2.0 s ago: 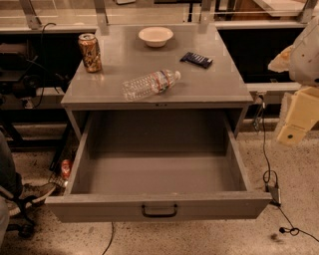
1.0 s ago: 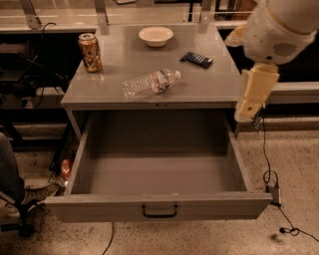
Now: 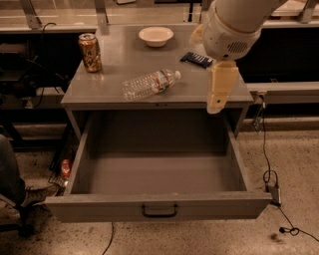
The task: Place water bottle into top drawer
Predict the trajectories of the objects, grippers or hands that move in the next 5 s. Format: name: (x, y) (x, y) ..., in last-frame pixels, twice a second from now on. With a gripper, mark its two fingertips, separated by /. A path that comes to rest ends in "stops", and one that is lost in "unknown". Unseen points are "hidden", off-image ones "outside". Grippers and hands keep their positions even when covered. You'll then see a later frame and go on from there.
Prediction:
clear plastic water bottle: (151, 85) (151, 85) (151, 85) (151, 85) (151, 85) (151, 85) (151, 85) (153, 85) (157, 85) (164, 82) (177, 84)
robot gripper: (213, 112)/(191, 41) (210, 119)/(187, 56) (204, 119)/(182, 61) (194, 116)/(174, 60) (180, 113)/(159, 60) (170, 112)/(148, 62) (159, 111)/(136, 64) (158, 110)/(137, 68) (158, 104)/(144, 73) (161, 97)/(153, 73) (170, 98)/(164, 75)

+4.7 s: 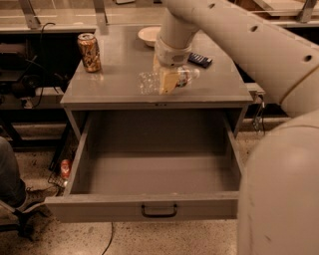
clear plastic water bottle: (168, 80) (181, 86) (183, 90) (180, 100) (175, 123) (167, 141) (159, 150) (159, 153) (159, 154) (157, 153) (148, 153)
robot gripper: (164, 94)/(157, 71) (173, 100)/(168, 77) (174, 104)/(170, 81) (171, 114)/(168, 91) (166, 136)/(163, 114) (157, 154)/(155, 132) (149, 162)/(149, 142) (147, 162)/(150, 143) (148, 161)/(151, 142) (146, 162)/(151, 139) (140, 168)/(148, 132)

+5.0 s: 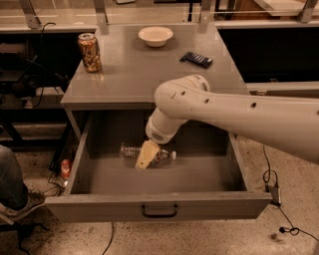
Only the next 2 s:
clear plastic water bottle: (148, 153) (147, 149) (147, 145) (146, 149) (146, 151)
robot gripper: (140, 168)/(148, 132) (153, 170)/(160, 139) (166, 171)/(173, 146) (174, 164)/(181, 141) (189, 147)/(196, 126)

